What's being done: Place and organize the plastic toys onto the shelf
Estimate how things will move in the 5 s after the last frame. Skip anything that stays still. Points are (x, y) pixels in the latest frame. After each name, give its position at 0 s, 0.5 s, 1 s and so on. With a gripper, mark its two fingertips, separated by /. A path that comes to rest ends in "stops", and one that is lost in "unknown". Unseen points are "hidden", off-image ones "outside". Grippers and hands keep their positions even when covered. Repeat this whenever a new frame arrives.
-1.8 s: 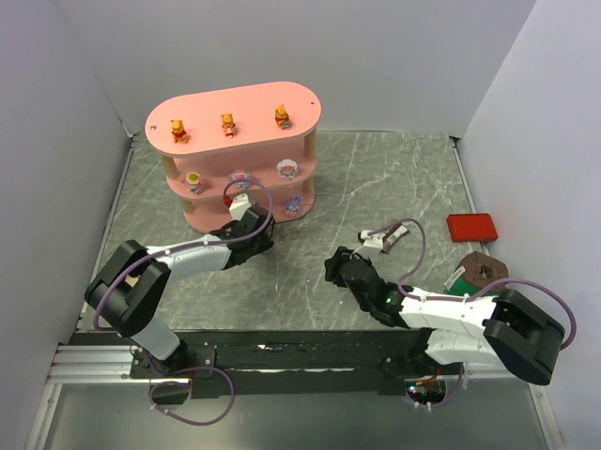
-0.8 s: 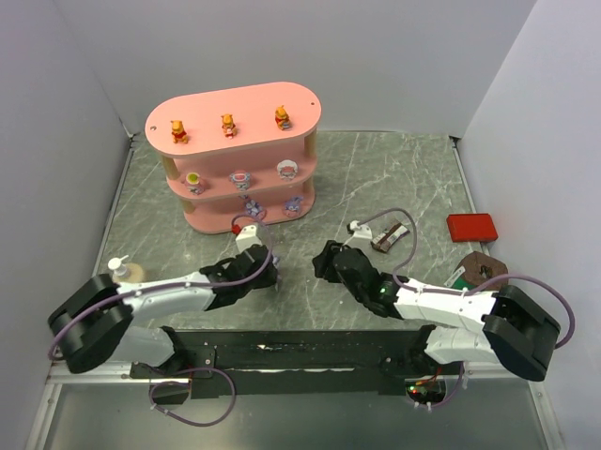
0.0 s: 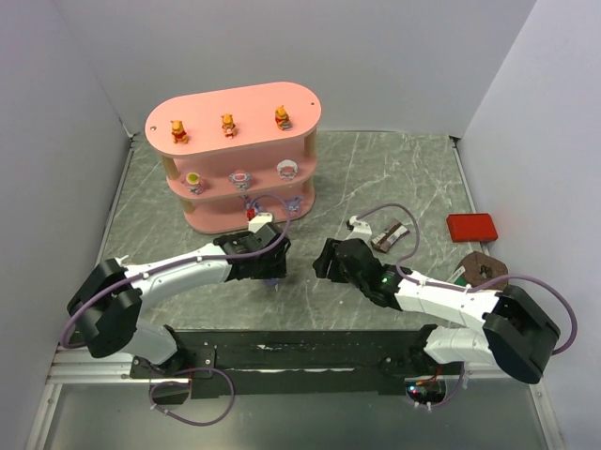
purple bunny toy: (271, 275) (271, 276) (352, 290) hidden (391, 296) (385, 293) (351, 275) (333, 256) (326, 251) (316, 248) (296, 248)
robot's left gripper: (255, 271)/(280, 270) (262, 274)/(276, 274) (272, 271)/(272, 271) (274, 268)/(277, 269) (277, 266)/(287, 267) (275, 264)/(290, 265) (297, 275)/(313, 279) (318, 268)/(336, 278) (326, 263)/(333, 268) (314, 265)/(320, 270) (293, 259)/(299, 267)
robot's right gripper: (315, 264)/(333, 266) (315, 265)/(333, 267) (311, 266)/(329, 268) (335, 265)/(359, 273) (392, 268)/(413, 291) (394, 289)/(400, 295) (349, 264)/(360, 268) (324, 251)/(335, 252) (320, 250)/(330, 252) (310, 253)/(330, 255) (292, 258)/(309, 255)

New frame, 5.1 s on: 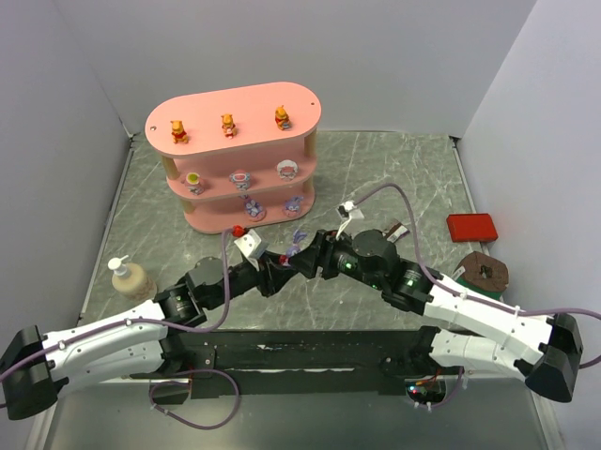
purple bunny toy: (294, 248) (286, 249) (278, 249) (246, 241) (232, 249) (232, 263) (232, 266) (232, 269) (232, 269) (232, 269) hidden
robot's left gripper: (291, 260)/(298, 267) (285, 261)/(292, 269) (258, 253)/(282, 267) (187, 251)/(209, 250) (187, 258)/(211, 255) stops
robot's right gripper: (289, 259)/(305, 256) (279, 257)/(289, 253) (270, 254)/(279, 250) (226, 240)/(237, 233) (221, 260)/(231, 251) (226, 267)/(236, 259) (223, 271)/(241, 258) (217, 273)/(241, 254) (224, 280)/(246, 262) (229, 276)/(245, 263) (222, 266)/(235, 255)

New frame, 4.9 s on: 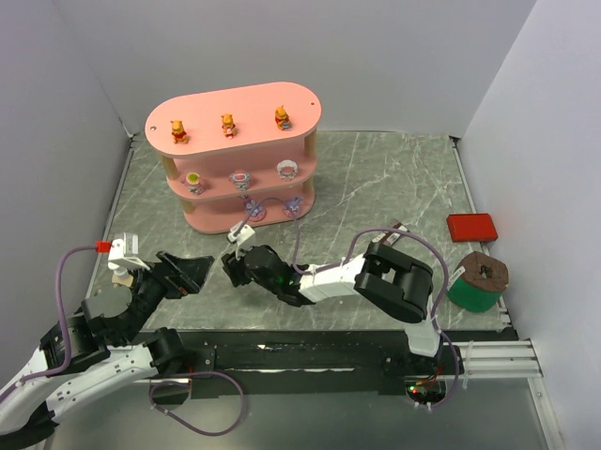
robot's left gripper: (187, 259)/(212, 256) (187, 259)/(212, 256) (187, 259)/(212, 256) (187, 259)/(212, 256) (176, 261)/(198, 255) stops
robot's right gripper: (224, 267)/(237, 257) (225, 267)/(236, 258) (224, 270)/(241, 258) (228, 267)/(238, 260) (213, 242)/(224, 236) (210, 225)/(221, 220) (204, 222)/(216, 217) (204, 222)/(216, 218) (205, 221)/(216, 218) (199, 223)/(221, 216) (204, 235)/(231, 224)

